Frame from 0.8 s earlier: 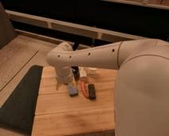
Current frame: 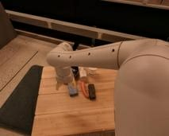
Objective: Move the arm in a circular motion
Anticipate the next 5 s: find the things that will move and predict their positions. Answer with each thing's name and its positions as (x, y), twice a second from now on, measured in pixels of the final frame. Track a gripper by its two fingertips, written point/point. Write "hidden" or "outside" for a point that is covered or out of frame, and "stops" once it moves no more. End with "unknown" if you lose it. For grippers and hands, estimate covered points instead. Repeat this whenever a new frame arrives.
robot's right gripper: (58, 89)/(75, 87) (58, 89)/(75, 87) (68, 78)/(84, 77) (71, 74)/(87, 73) (81, 71)/(96, 71) (86, 59)/(99, 59) (65, 65)/(79, 63) (56, 72)/(71, 69) (70, 77)/(85, 76) (88, 68)/(103, 68) (81, 60)/(95, 59)

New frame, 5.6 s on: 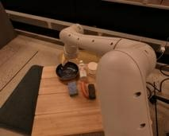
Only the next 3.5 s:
robot's right gripper: (61, 67)/(75, 64) (60, 76)/(75, 74) (79, 75)/(94, 75) (90, 63)/(104, 64) (76, 60)/(89, 59) (58, 70)/(72, 68) (58, 80)/(73, 76) (80, 76)/(95, 74)

